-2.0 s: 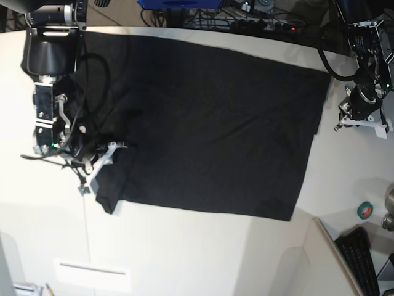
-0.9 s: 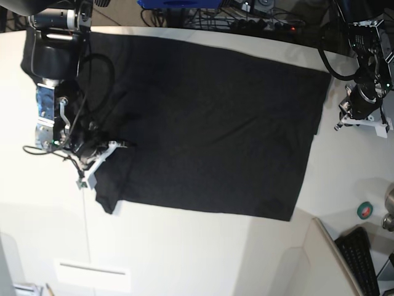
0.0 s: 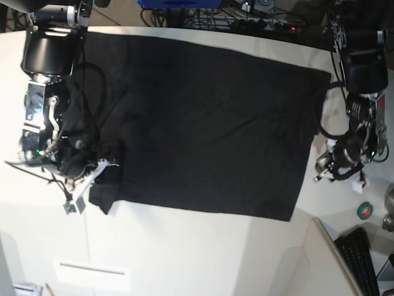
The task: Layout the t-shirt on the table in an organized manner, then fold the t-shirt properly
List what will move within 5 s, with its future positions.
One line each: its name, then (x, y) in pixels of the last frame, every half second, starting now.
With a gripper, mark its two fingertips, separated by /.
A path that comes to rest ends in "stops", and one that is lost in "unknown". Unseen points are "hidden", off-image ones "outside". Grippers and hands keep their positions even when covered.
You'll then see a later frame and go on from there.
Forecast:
black t-shirt: (191, 121) (191, 121) (191, 121) (191, 121) (191, 121) (191, 121) (191, 121) (189, 119) (185, 112) (181, 107) (181, 107)
robot's left gripper: (325, 167)/(315, 176) (318, 168)/(302, 177) (304, 171)/(304, 171) (302, 171)/(302, 171) (311, 162)/(307, 164) (312, 171)/(283, 183) (293, 174)/(282, 176) (287, 172)/(286, 172) (296, 147)/(294, 148) (304, 121)/(297, 124) (335, 140)/(310, 155)

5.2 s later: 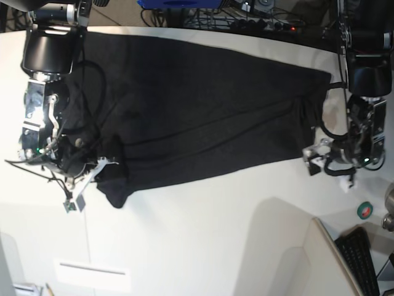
black t-shirt: (181, 107) (181, 107) (181, 108) (181, 112) (178, 120) (175, 126) (174, 126) (173, 124) (173, 122) (173, 122) (170, 123)
robot's left gripper: (330, 150)/(303, 161) (314, 148)/(293, 155) (301, 155)/(295, 156) (285, 184)/(284, 185) (277, 229)/(276, 230) (278, 248)/(277, 248) (275, 202)/(274, 202) (279, 191)/(277, 191) (277, 191)/(276, 191) (282, 191)/(281, 191) (282, 194)/(281, 194)
robot's right gripper: (98, 182)/(97, 182) (97, 182)/(96, 182) (97, 182)/(96, 182) (73, 206)/(72, 206) (52, 246)/(51, 246) (35, 260)/(35, 260) (40, 234)/(40, 234) (45, 206)/(26, 202) (62, 177)/(45, 172) (56, 176)/(55, 175) (41, 191)/(41, 191)

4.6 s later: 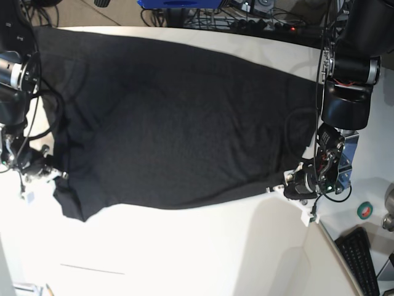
black t-shirt: (173, 122) (169, 123) (167, 123) (167, 125) (169, 118) (168, 113) (168, 103) (167, 98) stops
robot's left gripper: (282, 191)/(281, 191) (282, 201)/(281, 201) (285, 195)/(284, 195) (288, 211)/(287, 211) (302, 212)/(301, 212) (301, 192)/(300, 192) (308, 175)/(307, 175) (314, 159)/(313, 159) (319, 156)/(318, 156) (318, 148)/(316, 148) (316, 143)/(315, 144)
robot's right gripper: (56, 179)/(55, 178) (38, 192)/(37, 192) (40, 187)/(39, 187) (32, 184)/(32, 184) (28, 178)/(27, 178) (18, 168)/(17, 168) (16, 139)/(16, 139) (21, 111)/(20, 111) (20, 98)/(19, 98) (21, 90)/(20, 90) (27, 84)/(26, 84)

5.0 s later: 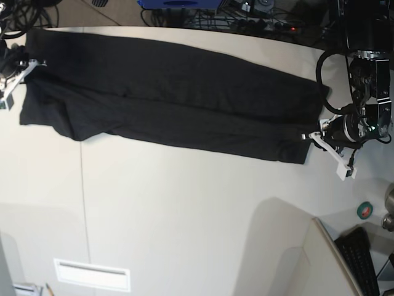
black t-shirt: (168, 96) (168, 96) (168, 96) (169, 96) (169, 96) (170, 96) (170, 96) (170, 98) (167, 110) (165, 113) (163, 116)
robot's left gripper: (316, 143)/(315, 144) (319, 144)/(318, 144) (354, 143)/(329, 152) (384, 115)/(363, 126) (384, 116)/(362, 127) (383, 116)/(361, 126) (345, 119)/(327, 123) (287, 128)/(287, 128) (293, 135)/(293, 135) (300, 160)/(300, 160) (311, 166)/(310, 166)
robot's right gripper: (27, 84)/(26, 84) (28, 80)/(27, 80) (58, 113)/(41, 115) (70, 132)/(54, 135) (72, 124)/(72, 124) (75, 81)/(74, 81) (72, 82)/(58, 87) (48, 84)/(48, 84) (39, 113)/(39, 113) (43, 135)/(43, 135) (41, 136)/(41, 136)

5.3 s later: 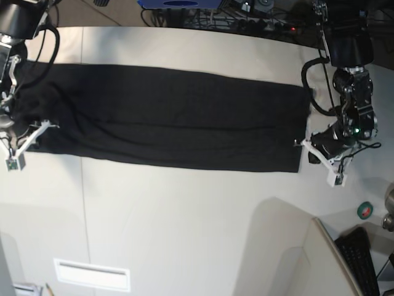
black t-shirt: (161, 118) (161, 118) (161, 118) (169, 119) (195, 119) (177, 118) (171, 118) (167, 118) (165, 118) stops
robot's left gripper: (311, 162)/(311, 162) (327, 136)/(299, 140) (299, 139)/(279, 141) (308, 138)/(306, 138) (323, 131)/(321, 131) (253, 128)/(250, 127) (223, 137)/(221, 136) (206, 140)/(203, 138) (197, 132)/(194, 130) (193, 138)/(190, 136) (195, 133)/(192, 132)
robot's right gripper: (36, 150)/(36, 150) (44, 130)/(43, 130) (47, 131)/(47, 131) (47, 130)/(47, 130) (47, 127)/(47, 127) (51, 127)/(51, 127) stops

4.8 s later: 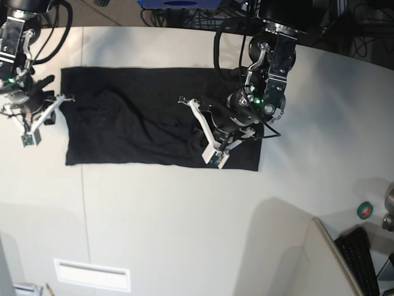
robot's left gripper: (195, 134)/(192, 132) (191, 137)/(164, 125) (233, 138)/(233, 138) (214, 118)/(214, 118) (203, 114)/(203, 114) (217, 100)/(217, 100) (235, 132)/(235, 132) (372, 101)/(372, 101) (370, 91)/(370, 91) (365, 95)/(365, 95) (365, 96)/(365, 96)
robot's right gripper: (51, 126)/(51, 126) (52, 124)/(51, 124) (50, 127)/(49, 127) (54, 127)/(53, 127) (53, 127)/(53, 127) (53, 127)/(53, 127) (114, 101)/(114, 101) (178, 85)/(159, 97) (194, 88)/(177, 101) (186, 93)/(186, 93) (166, 100)/(166, 100)

